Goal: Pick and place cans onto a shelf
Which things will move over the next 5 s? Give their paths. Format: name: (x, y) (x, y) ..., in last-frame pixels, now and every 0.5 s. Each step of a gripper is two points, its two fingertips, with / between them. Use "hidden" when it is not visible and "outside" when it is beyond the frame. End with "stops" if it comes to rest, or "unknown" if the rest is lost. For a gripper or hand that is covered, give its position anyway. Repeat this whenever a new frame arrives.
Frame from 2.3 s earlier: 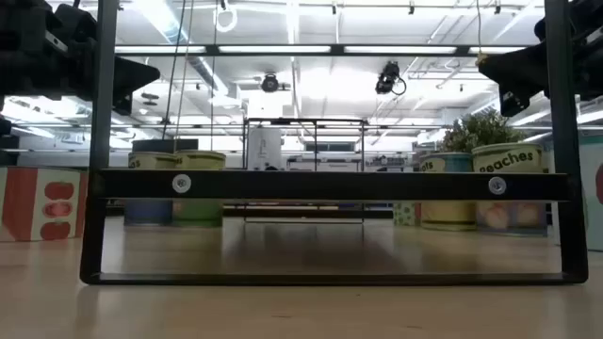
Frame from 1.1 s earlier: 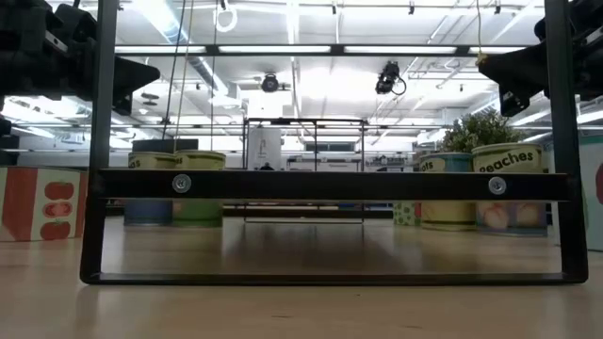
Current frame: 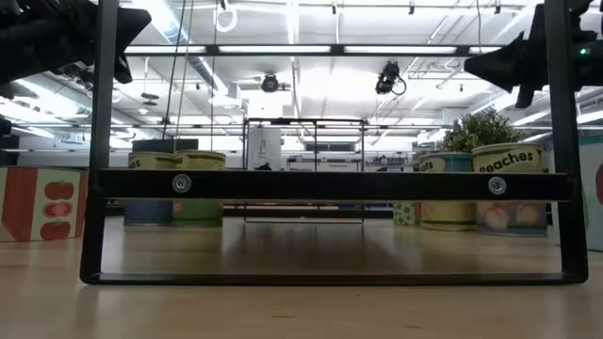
yellow and teal can: (448, 191) (448, 191) (448, 191) (448, 191) (449, 192) (451, 192) (453, 192) (422, 158) (372, 140) (344, 151) (348, 160)
robot's left gripper: (149, 18)/(148, 16) outside (157, 31)/(151, 18) (155, 24)/(148, 11) (157, 29)/(150, 16) (157, 30)/(149, 15) (160, 41)/(152, 24) stops
robot's right gripper: (464, 64)/(465, 68) (468, 39)/(467, 44) (443, 86)/(444, 91) (421, 110)/(426, 121) (417, 131)/(416, 138) (425, 152)/(418, 154) (454, 179)/(440, 175) (428, 152)/(419, 153) (351, 111)/(346, 117) (344, 140)/(338, 144) (343, 138)/(336, 140)

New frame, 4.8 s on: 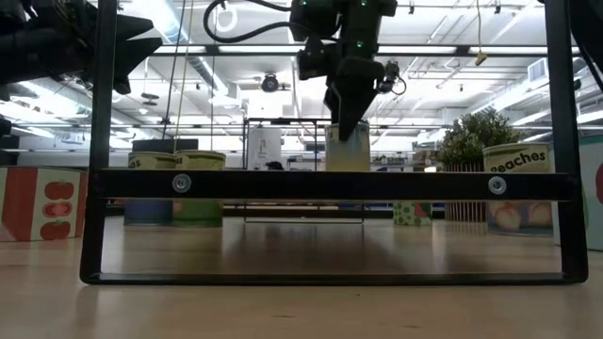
robot's right gripper: (343, 140)/(336, 143) (342, 137)/(334, 136) (343, 113)/(334, 110) (366, 125)/(356, 108) (365, 150)/(356, 124) (357, 140)/(350, 115) (374, 94)/(377, 85) (412, 99)/(415, 106) (461, 123)/(463, 129) (465, 120)/(469, 130) (444, 146)/(448, 150)

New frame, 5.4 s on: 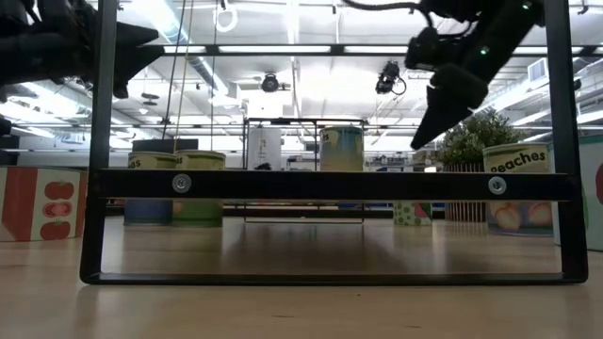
blue and yellow can: (151, 188) (151, 188) (151, 188) (151, 188) (151, 188) (155, 189) (160, 189) (166, 189) (166, 189) (169, 189) (173, 189)
robot's left gripper: (163, 52)/(158, 37) (169, 81)/(169, 69) (152, 121)/(160, 109) (135, 161)/(141, 151) (118, 171)/(125, 165) (138, 190)/(143, 189) (149, 188)/(152, 191) (139, 190)/(142, 195) (139, 191)/(142, 196) (151, 187)/(155, 192) (177, 174)/(177, 181)
robot's right gripper: (412, 147)/(416, 145) (377, 61)/(383, 68) (370, 57)/(371, 64) (371, 55)/(369, 59) (371, 38)/(367, 44) (371, 36)/(367, 43) (371, 35)/(367, 42) stops

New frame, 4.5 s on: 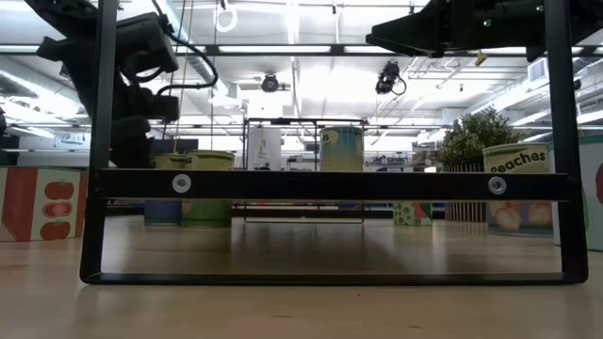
blue and yellow can: (169, 189) (173, 189) (174, 189) (200, 116) (255, 112) (277, 144) (282, 153) (283, 156) (284, 159) stops
robot's left gripper: (151, 187)/(155, 192) (177, 174)/(177, 181) (177, 175)/(178, 179) (197, 108)/(197, 105) (259, 108)/(259, 98) (283, 143)/(282, 138) (282, 146)/(282, 145) (286, 125)/(282, 137) (279, 115)/(275, 135) (279, 110)/(280, 132) (275, 96)/(277, 110)
robot's right gripper: (372, 32)/(367, 39) (372, 32)/(367, 39) (372, 32)/(367, 39) (372, 30)/(367, 38) (371, 31)/(367, 39) (372, 33)/(366, 41) (372, 33)/(366, 40) (372, 33)/(366, 40) (372, 33)/(366, 40) (372, 33)/(366, 41) (372, 52)/(367, 56)

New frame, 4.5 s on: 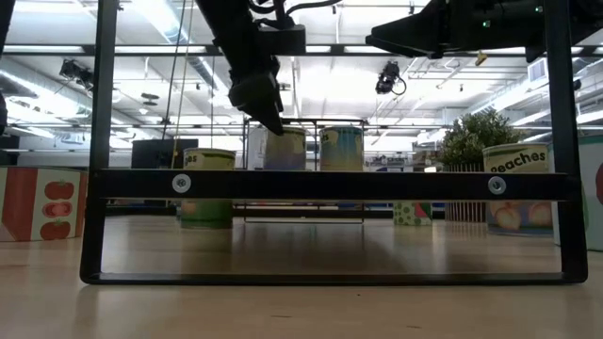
green can: (208, 188) (208, 188) (208, 188) (208, 188) (208, 188) (207, 188) (207, 188) (206, 188) (207, 168) (209, 143) (216, 116)
robot's left gripper: (279, 110)/(280, 132) (275, 96)/(277, 110) (233, 105)/(228, 117) (192, 109)/(191, 108) (158, 161)/(158, 162) (176, 181)/(178, 180) (200, 177)/(204, 177) (209, 177)/(213, 176) (209, 177)/(212, 176) (201, 151)/(202, 145) (221, 110)/(220, 96)
robot's right gripper: (372, 33)/(366, 41) (372, 52)/(367, 56) (355, 82)/(357, 82) (354, 80)/(355, 81) (354, 78)/(355, 79) stops

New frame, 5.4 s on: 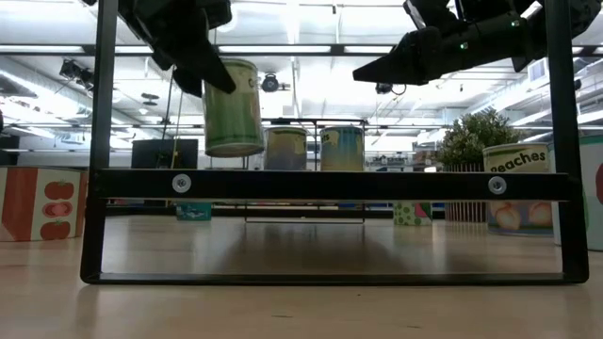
green can: (233, 108) (251, 109) (272, 102) (282, 116) (273, 131) (264, 142) (263, 145) stops
robot's left gripper: (237, 107)/(236, 89) (255, 110)/(254, 90) (273, 97)/(272, 75) (283, 120)/(284, 101) (280, 124)/(277, 110) (267, 139)/(266, 132) (264, 144)/(264, 137) (266, 140)/(263, 139) (279, 124)/(278, 122) (286, 114)/(282, 121) (292, 104)/(286, 116)

